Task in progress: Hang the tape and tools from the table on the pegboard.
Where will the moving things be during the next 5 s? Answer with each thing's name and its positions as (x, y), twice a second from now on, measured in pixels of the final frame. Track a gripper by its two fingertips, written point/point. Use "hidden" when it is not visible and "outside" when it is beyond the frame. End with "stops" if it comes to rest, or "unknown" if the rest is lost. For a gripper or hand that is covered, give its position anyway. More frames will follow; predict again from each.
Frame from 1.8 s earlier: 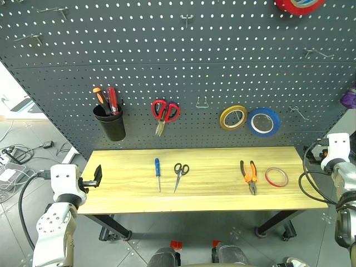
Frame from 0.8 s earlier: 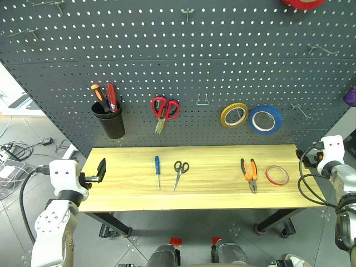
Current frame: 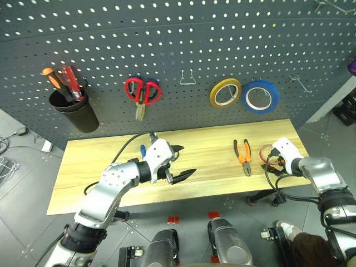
thin red tape roll: (270, 155) (267, 150) (269, 151) (284, 113) (283, 83) (274, 79) (275, 79) (272, 79) (268, 79) (275, 81) (287, 85)
orange and black pliers: (244, 157) (240, 152) (240, 152) (234, 149) (229, 147) (227, 146) (228, 146) (227, 145) (224, 146) (197, 103) (169, 37)
small black-handled scissors: (170, 161) (164, 160) (165, 160) (160, 161) (156, 161) (153, 163) (155, 162) (154, 162) (152, 163) (157, 161) (163, 158)
blue-handled screwdriver: (146, 162) (139, 161) (140, 161) (134, 163) (129, 165) (128, 166) (130, 165) (129, 165) (127, 167) (131, 163) (139, 160)
left gripper: (184, 147)/(196, 169) (205, 149)/(212, 174) (211, 145)/(220, 172) (218, 125)/(230, 151) (216, 111)/(230, 137) (177, 120)/(191, 142) (165, 128)/(178, 148) (165, 129)/(177, 150) (165, 135)/(178, 155) (140, 137)/(161, 152) (132, 122)/(157, 134)
right gripper: (261, 165)/(280, 152) (257, 161)/(273, 149) (261, 158)/(270, 152) (271, 122)/(276, 119) (273, 94)/(278, 92) (238, 124)/(254, 118) (223, 141)/(239, 137) (223, 147)/(232, 144) (221, 149)/(228, 147) (196, 112)/(203, 110) (168, 55)/(176, 52)

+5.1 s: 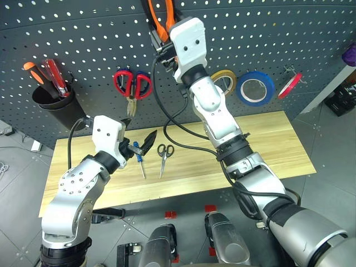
thin red tape roll: (290, 86) (295, 87) (298, 87) (297, 86) (298, 86) (299, 87) (296, 86) (299, 86) (299, 86) (300, 86) (302, 84)
orange and black pliers: (164, 24) (178, 44) (184, 53) (186, 58) (188, 58) (190, 58) (186, 58) (189, 57) (188, 57) (188, 57) (190, 53)
small black-handled scissors: (164, 158) (166, 157) (168, 157) (167, 156) (167, 156) (167, 156) (167, 159) (137, 113) (135, 97) (136, 88) (137, 85)
left gripper: (131, 118)/(157, 130) (137, 113)/(162, 126) (134, 129)/(158, 137) (141, 142)/(163, 146) (151, 149)/(168, 151) (157, 152)/(168, 153) (164, 159)/(167, 159) (135, 118)/(138, 119) (132, 105)/(136, 106) (121, 114)/(145, 116) (126, 149)/(142, 150)
right gripper: (163, 43)/(171, 40) (176, 60)/(184, 57) (181, 83)/(200, 77) (179, 117)/(200, 104) (180, 147)/(195, 128) (191, 168)/(200, 146) (192, 162)/(200, 140) (189, 147)/(197, 118) (186, 137)/(194, 107) (181, 138)/(190, 109) (176, 151)/(185, 126)

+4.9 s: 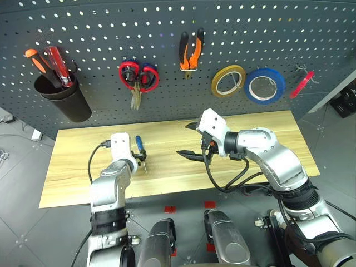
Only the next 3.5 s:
thin red tape roll: (302, 85) (301, 83) (300, 81) (296, 83) (289, 85) (281, 86) (271, 90) (275, 102)
orange and black pliers: (190, 53) (188, 52) (186, 50) (185, 55) (179, 59) (173, 63) (167, 71) (180, 82)
small black-handled scissors: (137, 85) (134, 84) (131, 83) (133, 86) (129, 91) (124, 95) (121, 103) (137, 109)
blue-handled screwdriver: (142, 154) (132, 157) (123, 161) (71, 91) (58, 84) (56, 95) (56, 106) (81, 108)
left gripper: (127, 148)/(144, 149) (124, 151)/(135, 151) (121, 154)/(125, 154) (69, 88)/(76, 89) (43, 71)/(54, 68) (25, 68)/(42, 59) (17, 68)/(55, 65) (62, 134)/(94, 131)
right gripper: (176, 151)/(185, 126) (176, 151)/(184, 125) (176, 151)/(182, 124) (161, 111)/(176, 82) (153, 100)/(170, 71) (146, 100)/(163, 70) (150, 107)/(167, 80) (195, 136)/(216, 125)

